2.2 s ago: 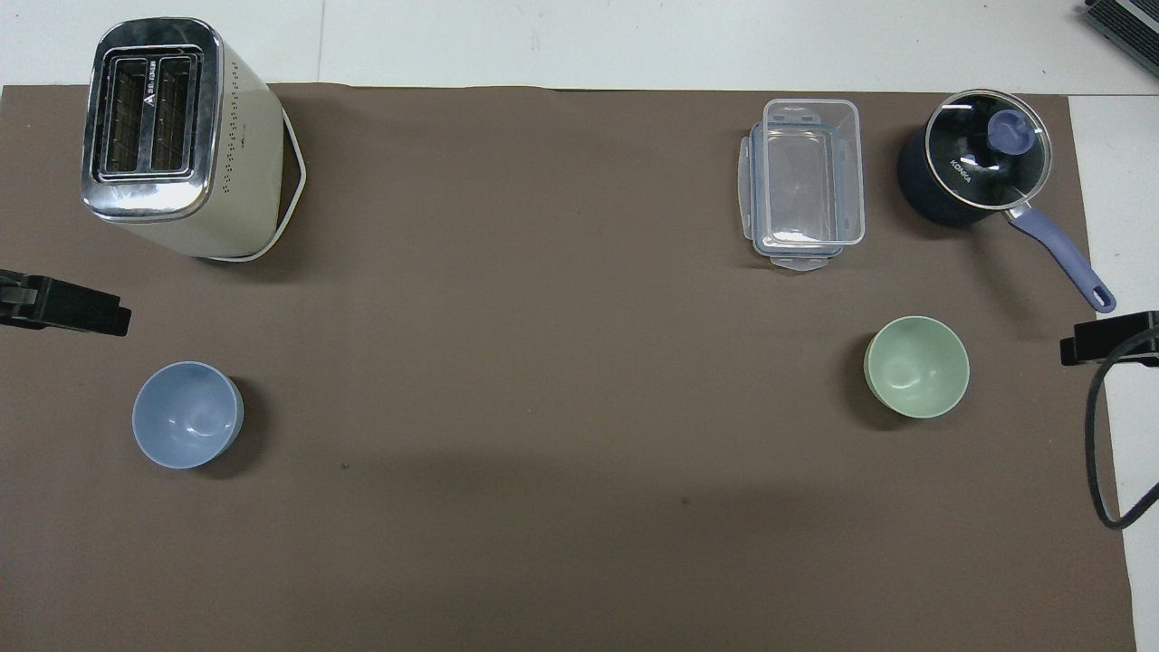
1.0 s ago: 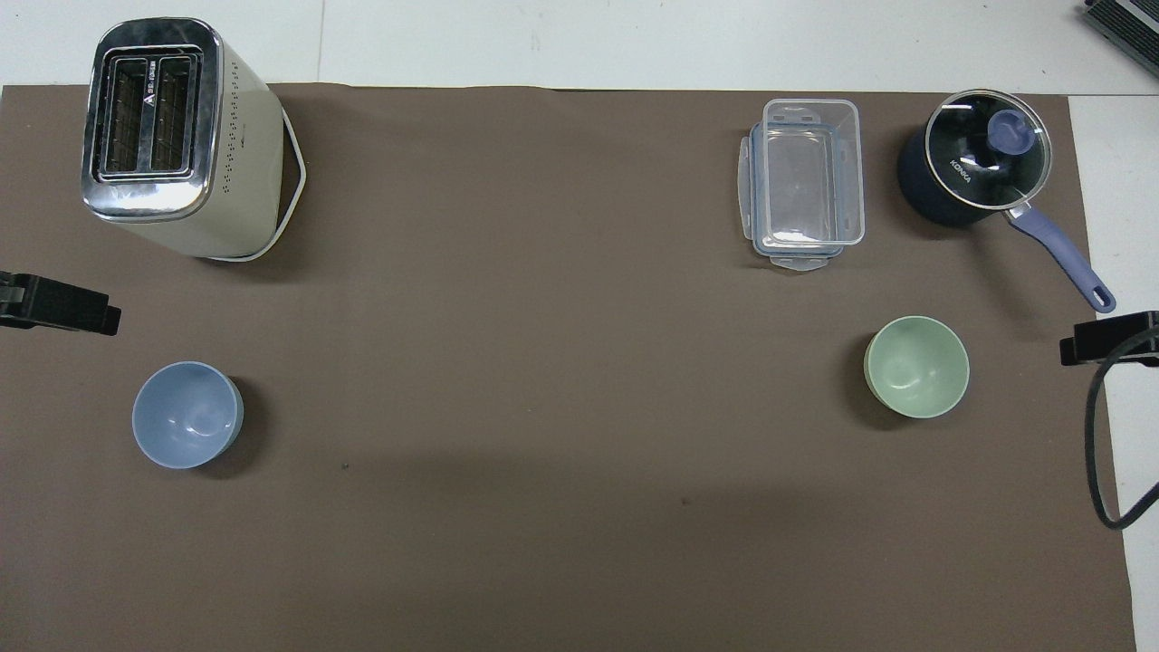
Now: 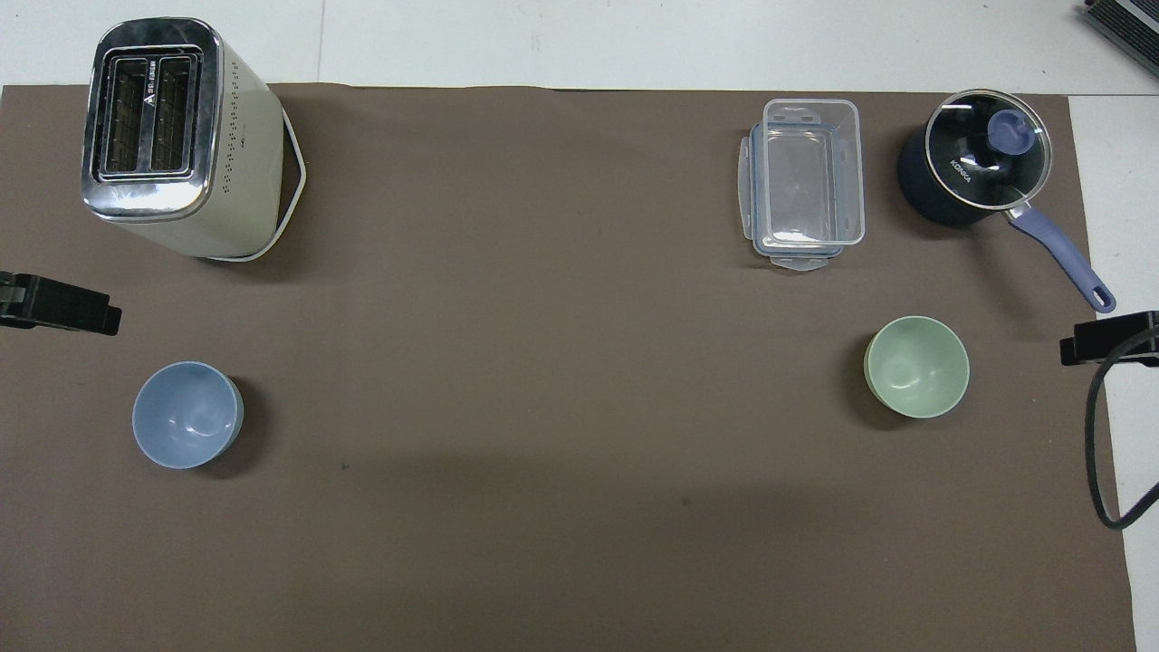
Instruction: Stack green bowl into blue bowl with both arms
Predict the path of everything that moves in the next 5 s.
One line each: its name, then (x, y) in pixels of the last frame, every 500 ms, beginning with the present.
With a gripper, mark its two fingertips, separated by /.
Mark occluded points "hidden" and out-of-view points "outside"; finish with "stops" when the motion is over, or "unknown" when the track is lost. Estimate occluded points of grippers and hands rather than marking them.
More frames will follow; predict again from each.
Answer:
blue bowl: (186, 415) (186, 415) (186, 415) (186, 415) (186, 415) (186, 415) (186, 415) (186, 415) (185, 407) (190, 394) (197, 381)
robot's left gripper: (105, 319)/outside (105, 319)/outside (95, 324)/outside (95, 320)/outside (104, 347)/(29, 342) (118, 388)/(63, 380) (138, 387)/(96, 382) (157, 396)/(121, 392) (154, 398)/(144, 396) (144, 393)/(142, 393) (151, 372)/(149, 371)

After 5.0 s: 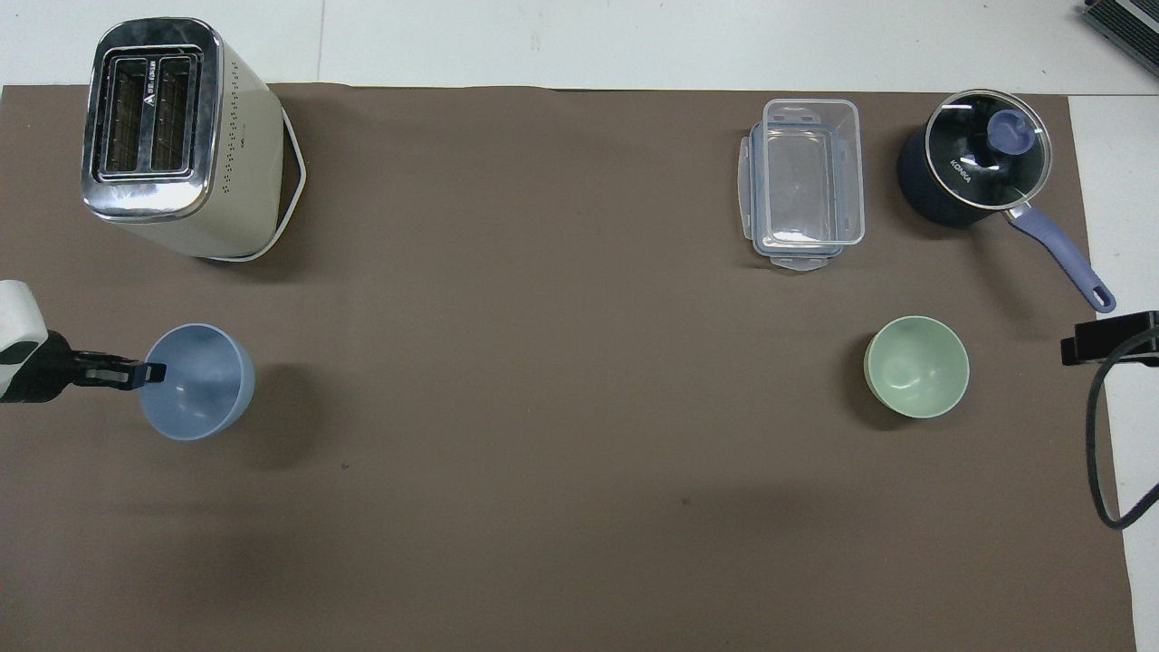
blue bowl: (197, 380) (339, 365) (476, 374) (557, 398) (570, 405) stops
robot's left gripper: (157, 369)/(154, 369) (306, 355)/(304, 354) (426, 371)/(423, 371) (520, 401)/(517, 401) (533, 405)/(513, 407) (526, 372)/(459, 376) (368, 329)/(291, 325) (181, 295)/(80, 280) (133, 279)/(24, 260) (122, 296)/(16, 278) (128, 309)/(24, 291)
robot's right gripper: outside/(1072, 351) outside/(1071, 351) outside/(1071, 351) outside/(1071, 351) outside/(1071, 351) (1149, 356)/(1041, 355) (1115, 335)/(1018, 332) (1063, 321)/(985, 328) (1001, 335)/(935, 343) (986, 353)/(922, 360) (979, 360)/(926, 365)

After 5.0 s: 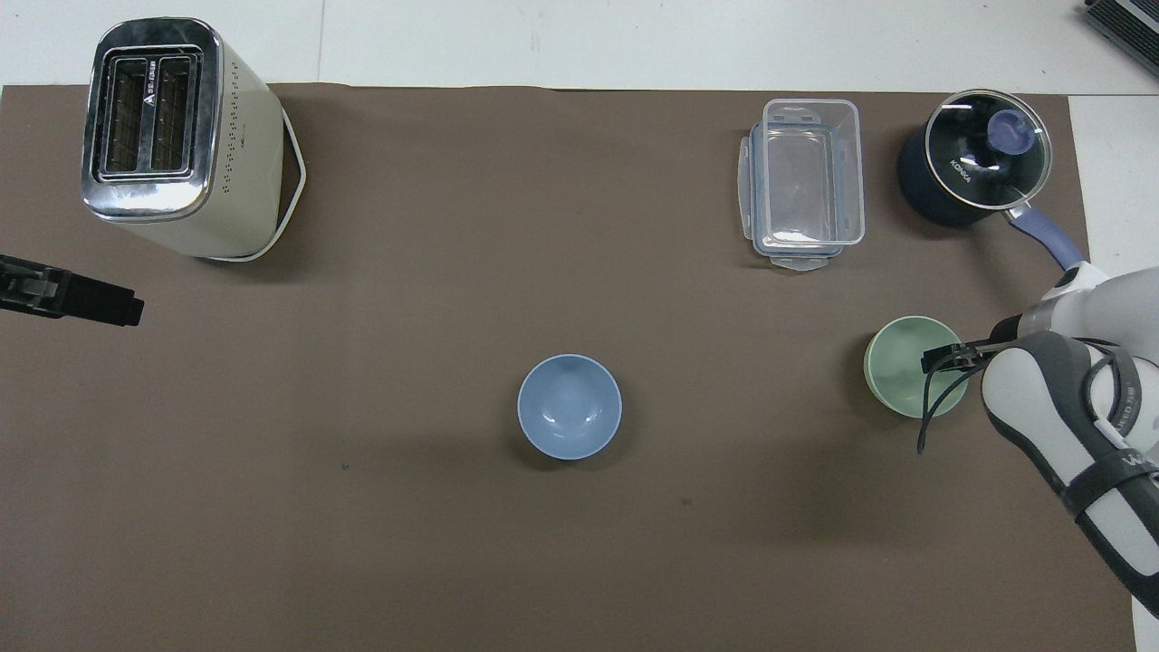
green bowl: (916, 366) (913, 366) (912, 352) (898, 332) (806, 323) (665, 344) (586, 363) (576, 374) (574, 394) (569, 402) (569, 405)
robot's right gripper: (981, 360)/(926, 365) (954, 364)/(940, 365) (951, 354)/(948, 354) (947, 321)/(944, 322) (854, 313)/(851, 313) (708, 347)/(704, 347) (629, 362)/(626, 362) (627, 371)/(624, 372) (622, 396)/(618, 396) stops

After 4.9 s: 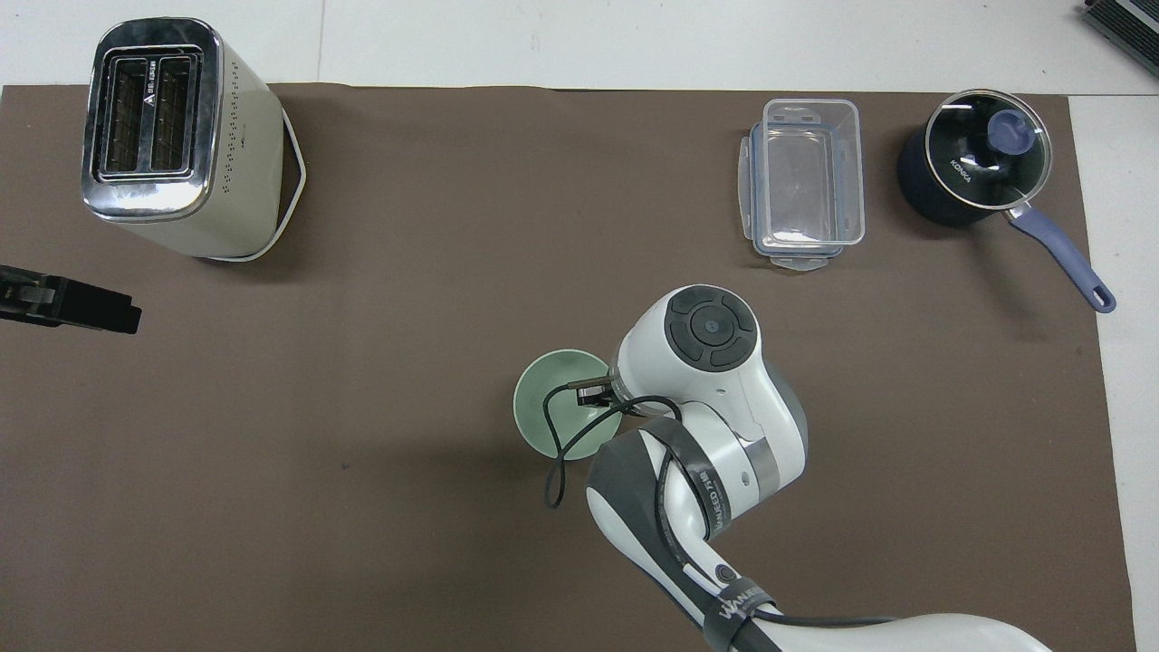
robot's right gripper: (618, 400)/(615, 401) (618, 406)/(615, 406) (620, 406)/(613, 407) (640, 398)/(593, 403) (728, 324)/(657, 323) (837, 287)/(755, 277) (988, 306)/(894, 288) (1131, 320)/(1031, 303) outside/(1093, 322) outside/(1092, 325) outside/(1064, 325)

